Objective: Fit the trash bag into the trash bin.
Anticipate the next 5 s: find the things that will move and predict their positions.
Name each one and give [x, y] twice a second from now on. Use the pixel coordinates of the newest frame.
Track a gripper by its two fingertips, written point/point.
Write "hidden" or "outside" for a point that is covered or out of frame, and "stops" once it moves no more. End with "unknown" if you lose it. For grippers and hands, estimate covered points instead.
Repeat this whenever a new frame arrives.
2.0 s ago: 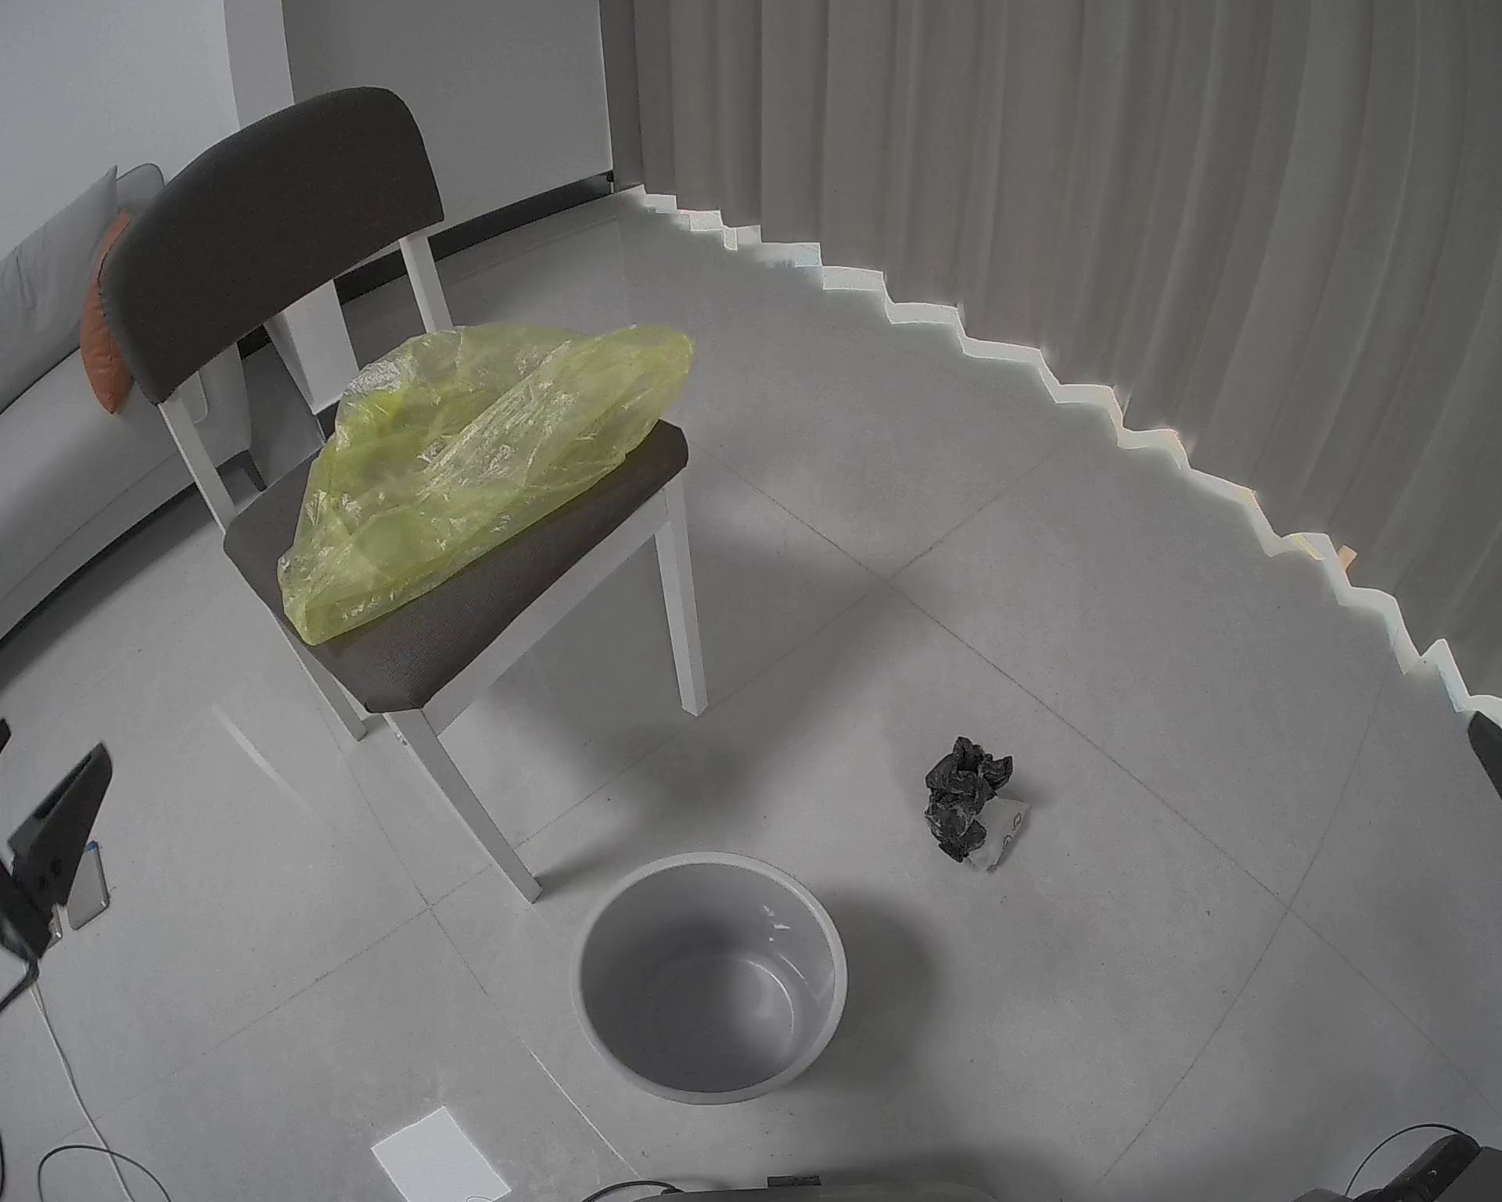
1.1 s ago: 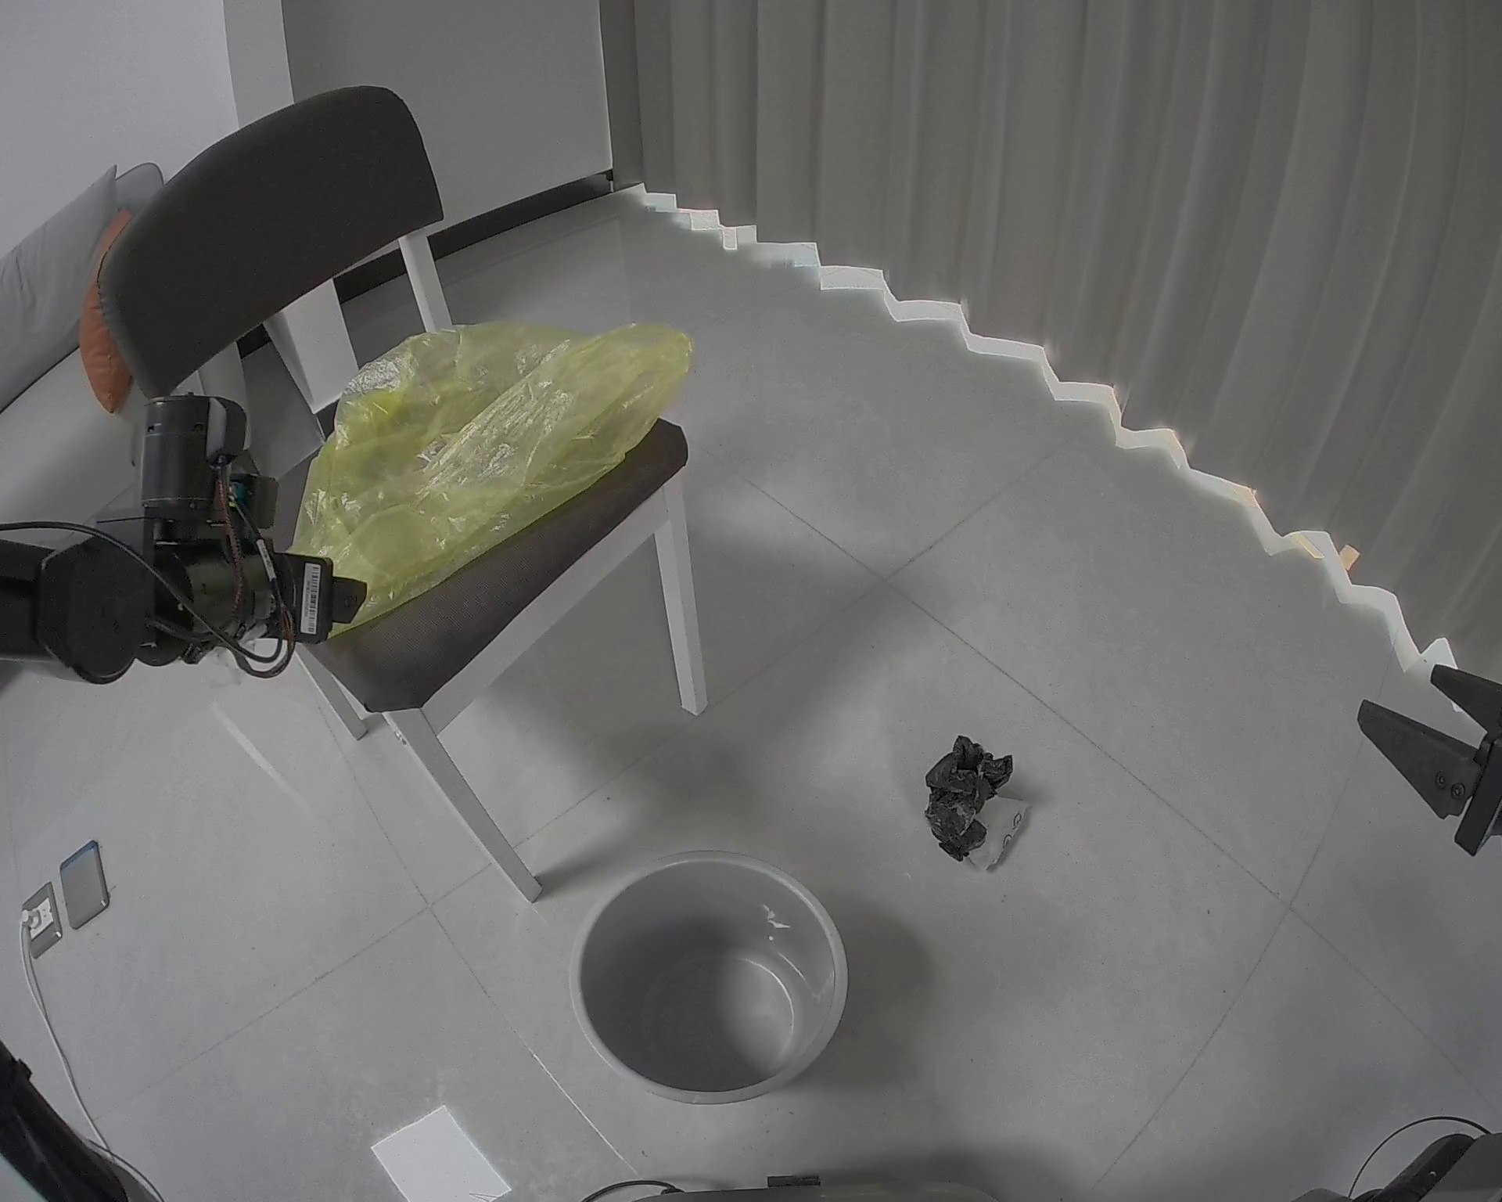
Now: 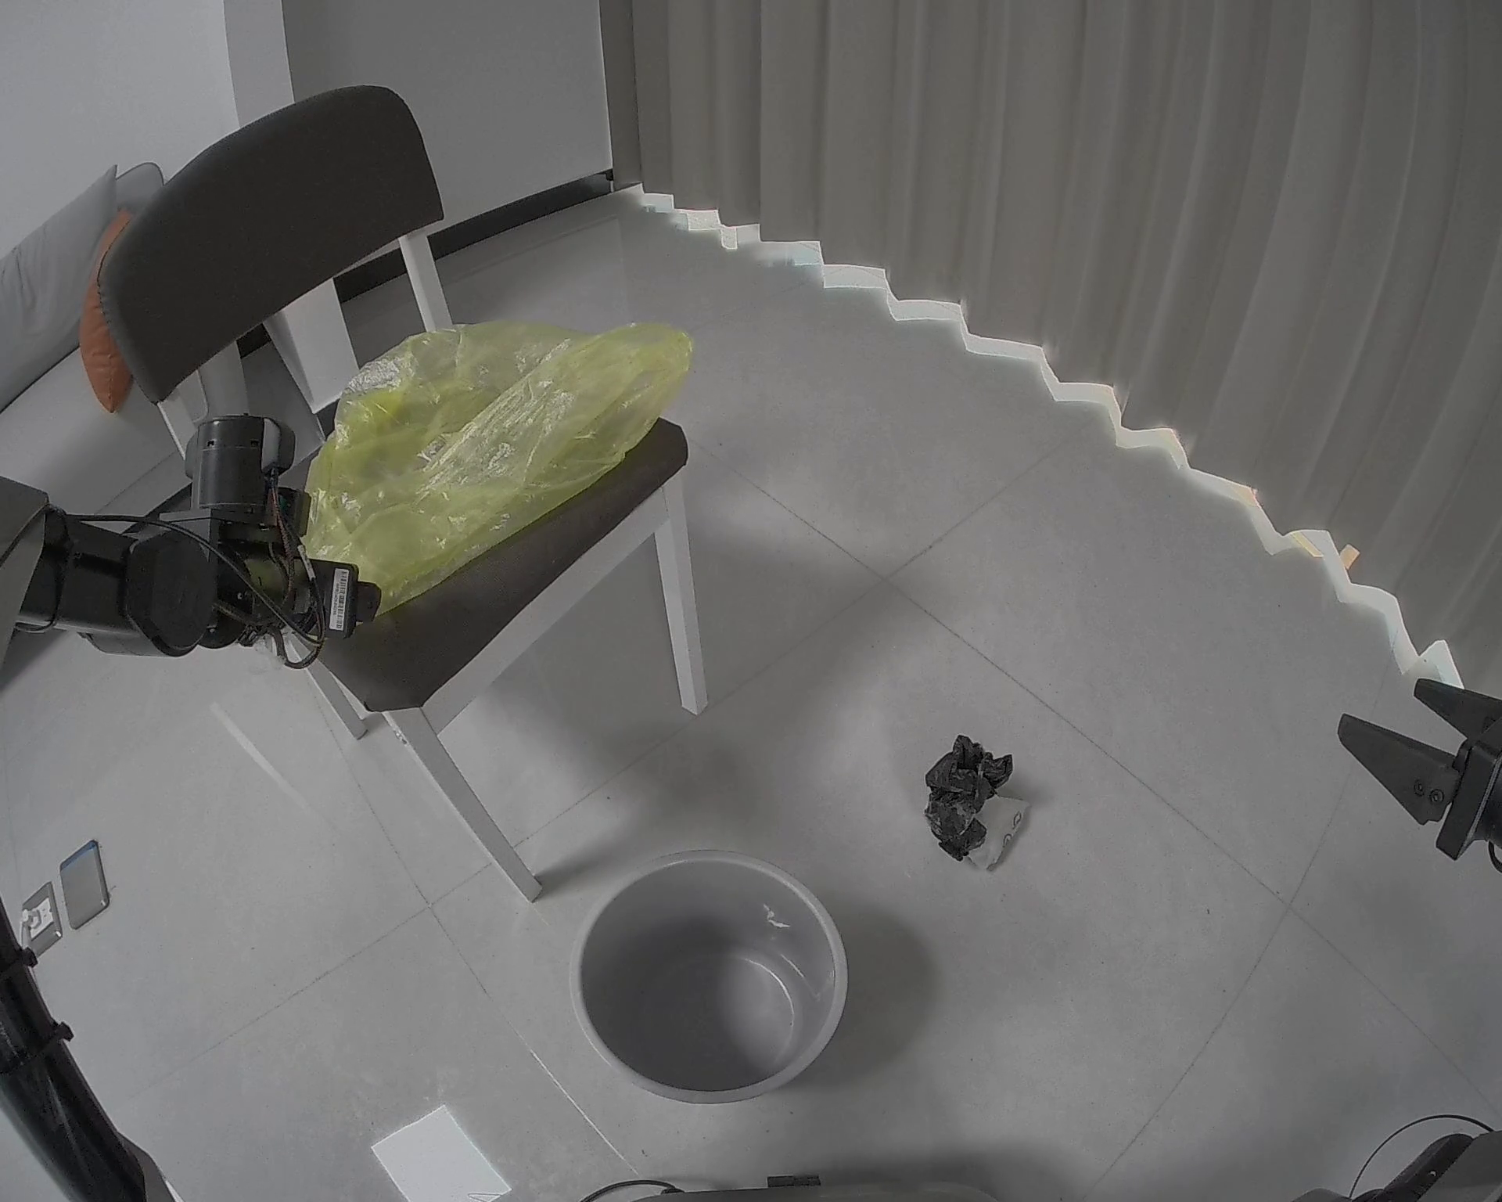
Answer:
yellow plastic trash bag: [472, 463] [474, 460] [488, 448] [538, 489] [588, 530] [735, 564] [804, 576] [784, 566] [782, 543] stops
robot's left gripper: [273, 588]/[375, 605] [327, 596]/[333, 597] [310, 511]/[315, 513] [387, 322]/[393, 326] [505, 338]/[510, 344] [605, 376]/[611, 383] [677, 384]/[683, 392] [677, 300]/[684, 308] [672, 287]/[679, 294] [680, 280]/[686, 287] [625, 261]/[634, 265]
robot's right gripper: [1348, 720]/[1419, 690] [1346, 719]/[1418, 690] [1347, 700]/[1417, 671] [1297, 573]/[1367, 554] [1188, 471]/[1266, 472] [1124, 462]/[1207, 470] [1073, 510]/[1159, 516] [1069, 624]/[1156, 616] [1028, 631]/[1114, 623] [1059, 635]/[1075, 634] [1087, 649]/[1091, 648]

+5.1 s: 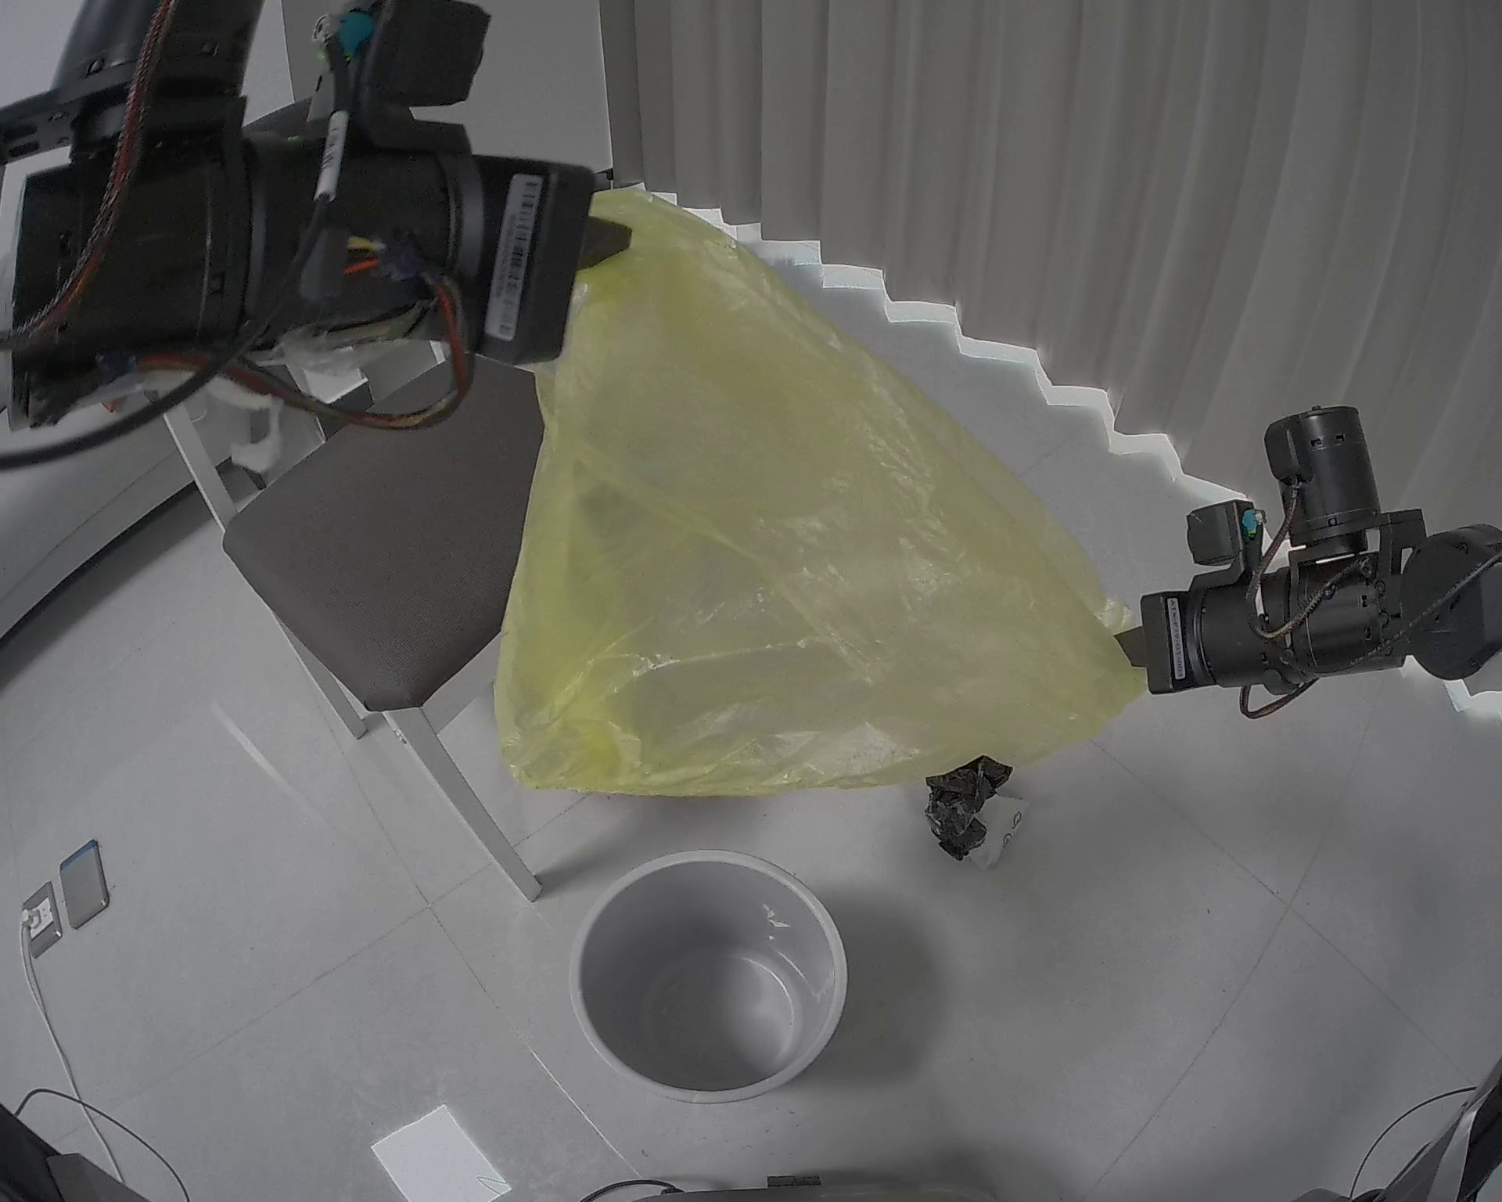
yellow plastic trash bag: [779, 538] [790, 656] [801, 775] [768, 865] [757, 943] [733, 996] [737, 950] [733, 934] [722, 966] [727, 1006] [726, 1010]
robot's left gripper: [620, 250]/[630, 252] [625, 622]/[636, 623] [569, 814]/[578, 816] [540, 927]/[548, 929] [507, 1007]/[514, 1010] [480, 1045]/[487, 1048] [552, 943]/[559, 944] [561, 957]/[567, 957] [548, 990]/[554, 991] [538, 1077]/[543, 1079] [512, 1061]/[517, 1064]
robot's right gripper: [1092, 656]/[1096, 656] [1093, 717]/[1098, 716] [1057, 776]/[1062, 774] [989, 847]/[994, 845] [980, 936]/[985, 934] [979, 951]/[985, 948] [944, 882]/[949, 880] [918, 904]/[923, 902] [892, 952]/[897, 950] [910, 989]/[915, 986] [929, 1010]/[934, 1008]

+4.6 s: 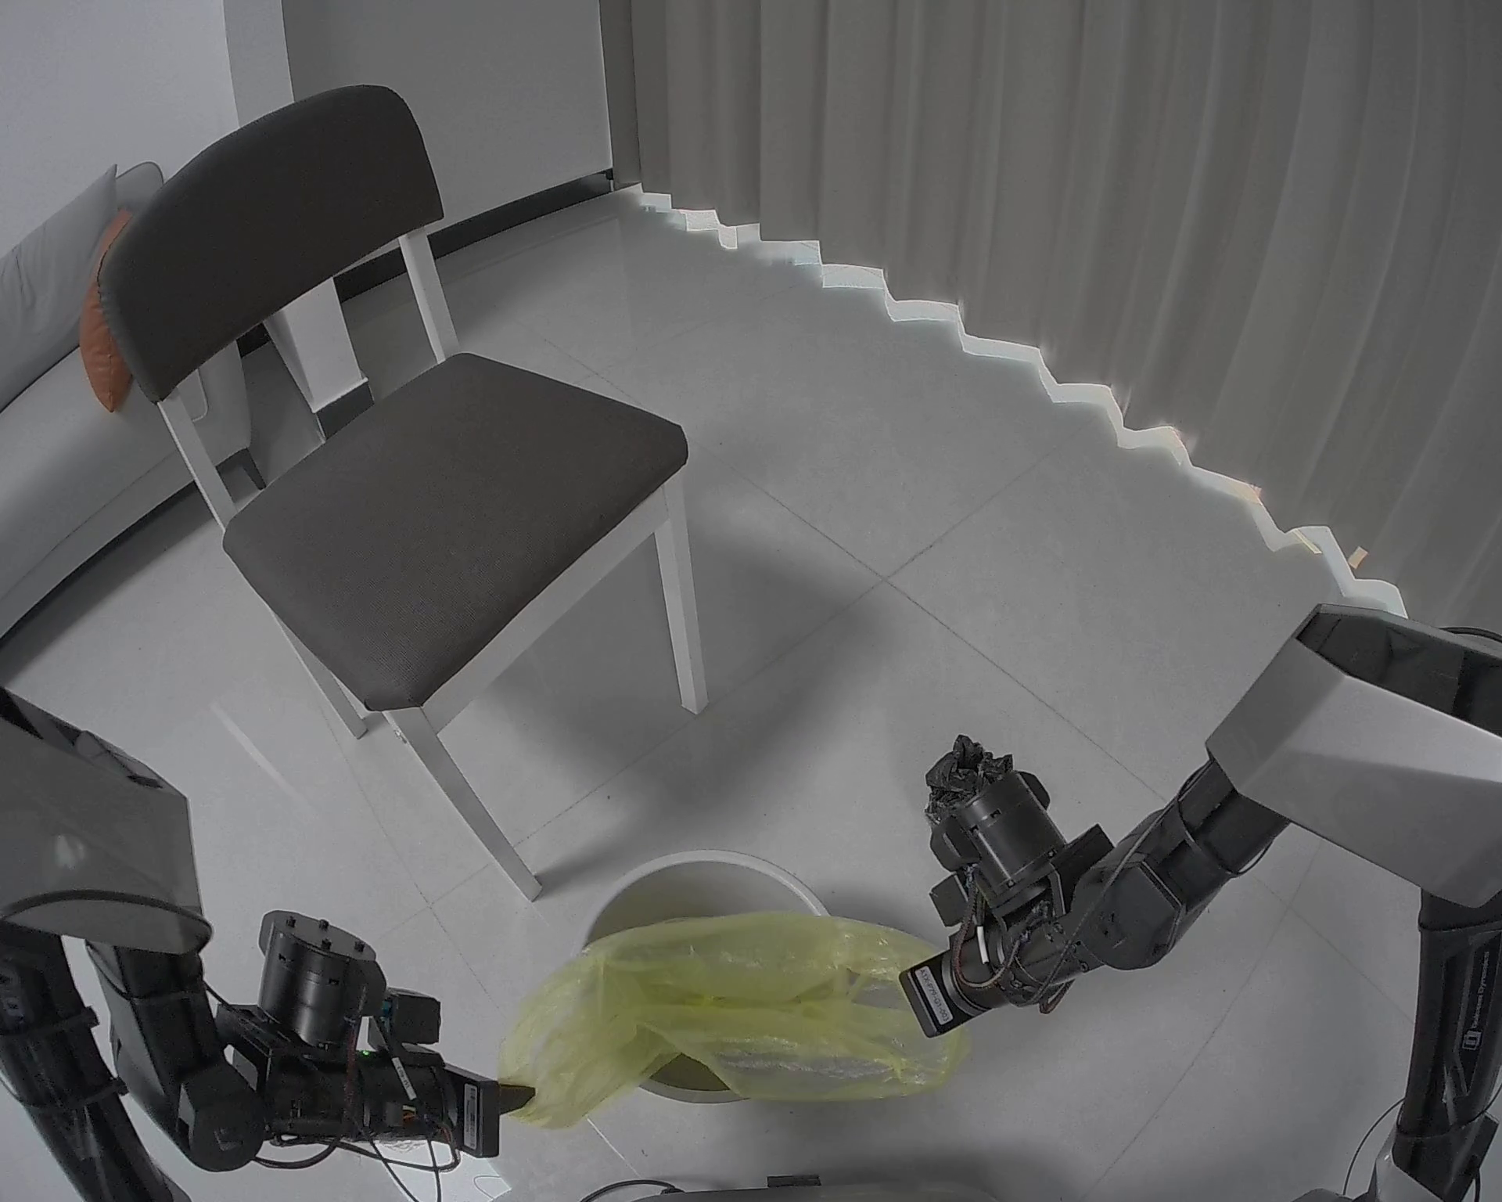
yellow plastic trash bag: [728, 1014] [726, 1008] [717, 979] [719, 978] [735, 1016] [743, 1031] [739, 1035] [735, 1038] stops
robot's left gripper: [529, 1098]/[535, 1100] [511, 1044]/[516, 1046] [512, 1002]/[517, 1004] [529, 1033]/[533, 1035] [529, 1061]/[534, 1063] [493, 1063]/[498, 1066] [509, 1042]/[514, 1044] [514, 1065]/[518, 1068] [509, 1052]/[528, 1062] [476, 1011]/[561, 1058] [462, 970]/[550, 1014]
robot's right gripper: [921, 998]/[926, 996] [928, 1008]/[932, 1006] [905, 910]/[910, 908] [903, 965]/[907, 963] [956, 1029]/[961, 1026] [1003, 1023]/[1007, 1020] [970, 1006]/[975, 1004] [967, 1018]/[978, 1012] [919, 993]/[1012, 932] [803, 992]/[891, 913] [780, 1025]/[860, 941]

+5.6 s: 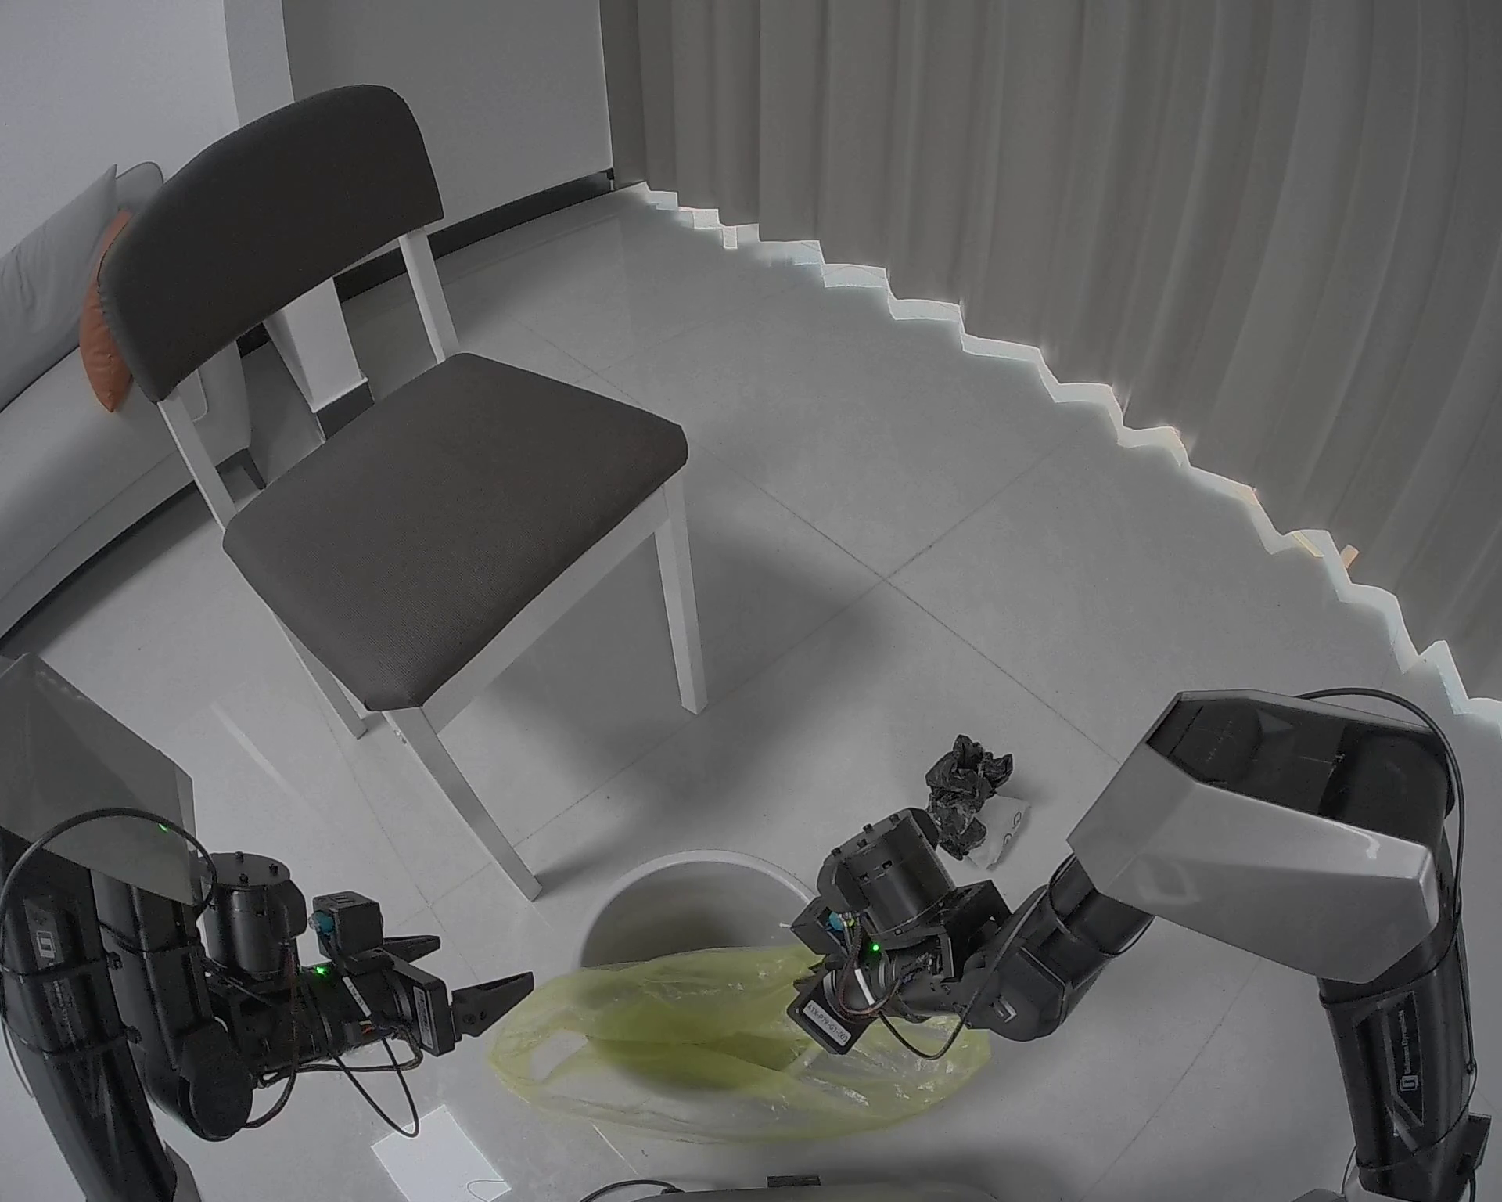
yellow plastic trash bag: [739, 1047] [739, 1014] [739, 980] [738, 951] [730, 942] [720, 939] [709, 946] stops
robot's left gripper: [442, 950]/[532, 989] [440, 949]/[530, 987] [436, 947]/[525, 984] [430, 948]/[521, 981] [426, 956]/[517, 988] [419, 951]/[510, 983] [419, 945]/[511, 979] [451, 943]/[544, 984] [482, 956]/[576, 992] [479, 926]/[571, 952] [467, 907]/[556, 927]
robot's right gripper: [800, 984]/[806, 977] [803, 912]/[807, 907] [782, 798]/[787, 794] [765, 792]/[770, 788] [749, 776]/[754, 773] [714, 760]/[719, 756] [667, 771]/[757, 714] [749, 828]/[835, 769] [869, 842]/[954, 783] [859, 869]/[941, 810] [847, 835]/[930, 781]

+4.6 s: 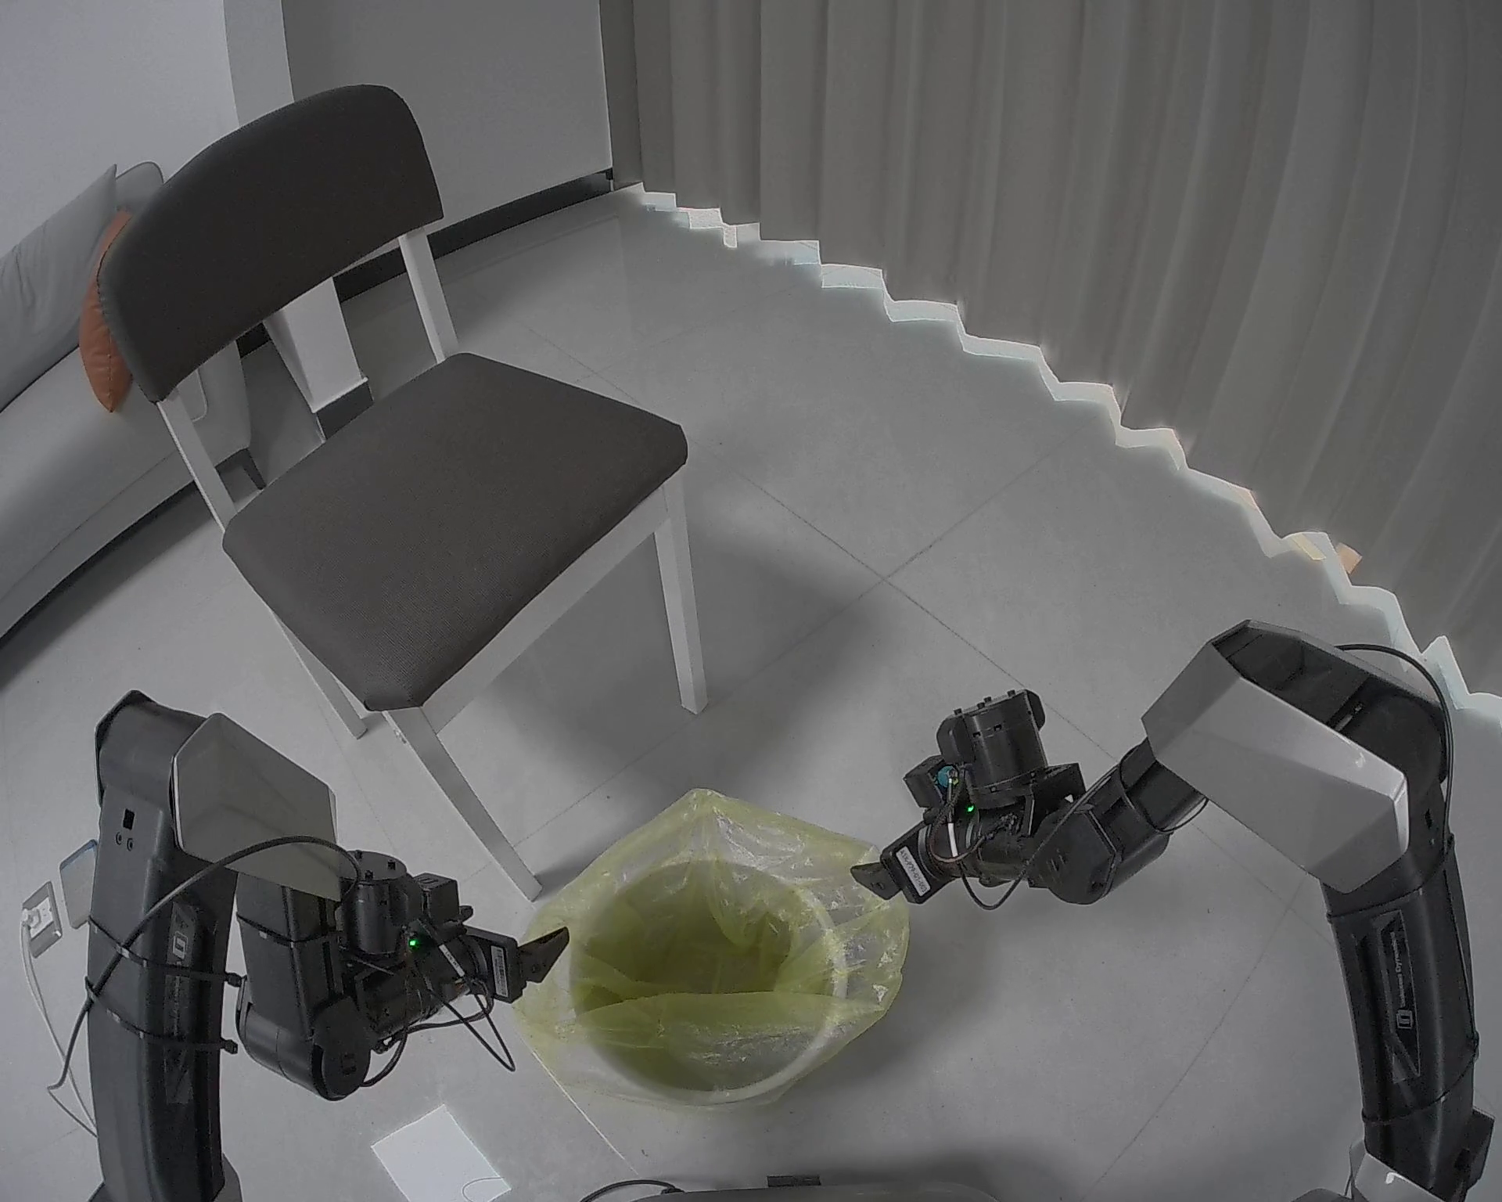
yellow plastic trash bag: [713, 951] [710, 951] [709, 951] [709, 909] [706, 878] [703, 863] [702, 864] [700, 870] [698, 886] stops
robot's left gripper: [475, 918]/[566, 943] [468, 905]/[557, 925] [462, 905]/[552, 926] [445, 911]/[535, 933] [471, 847]/[566, 855] [463, 855]/[557, 864] [476, 852]/[567, 860] [483, 850]/[573, 862] [461, 865]/[550, 881] [445, 855]/[535, 870] [416, 837]/[508, 851]
robot's right gripper: [858, 870]/[940, 811] [848, 835]/[930, 781] [851, 844]/[933, 790] [860, 815]/[947, 762] [849, 803]/[938, 750] [844, 823]/[929, 771] [850, 818]/[932, 767] [850, 818]/[930, 769] [868, 842]/[947, 792] [870, 799]/[954, 749] [755, 836]/[844, 770]

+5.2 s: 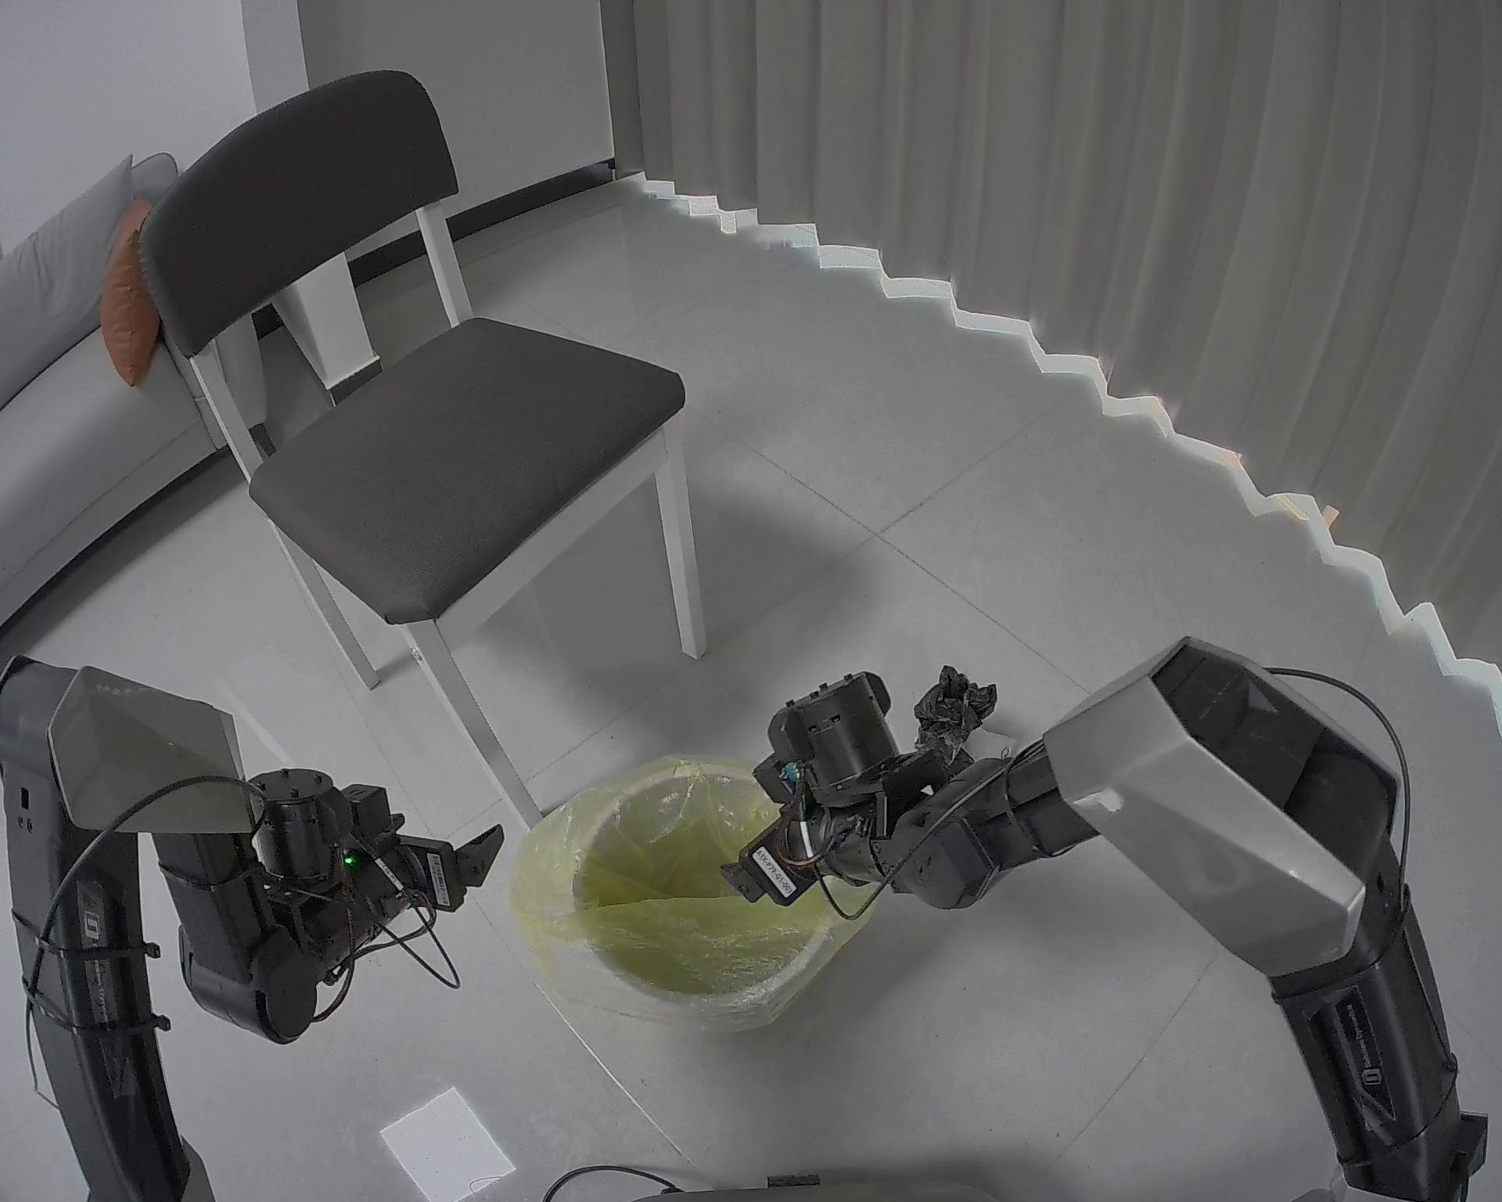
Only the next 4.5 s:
yellow plastic trash bag: [697, 894] [697, 896] [697, 898] [697, 905] [697, 906] [697, 906] [697, 906] [697, 908] [697, 918] [697, 927]
robot's left gripper: [407, 824]/[501, 839] [397, 825]/[494, 843] [396, 824]/[494, 842] [422, 848]/[520, 867] [431, 843]/[531, 863] [385, 822]/[492, 849] [312, 828]/[422, 860] [194, 919]/[298, 978] [74, 985]/[175, 1036] [90, 1005]/[196, 1073]
robot's right gripper: [731, 864]/[817, 794] [694, 885]/[772, 812] [693, 956]/[763, 875] [669, 1011]/[734, 923] [727, 920]/[810, 839] [827, 781]/[936, 714] [961, 700]/[1077, 645] [994, 665]/[1112, 614] [1003, 654]/[1121, 606] [1029, 636]/[1143, 599]

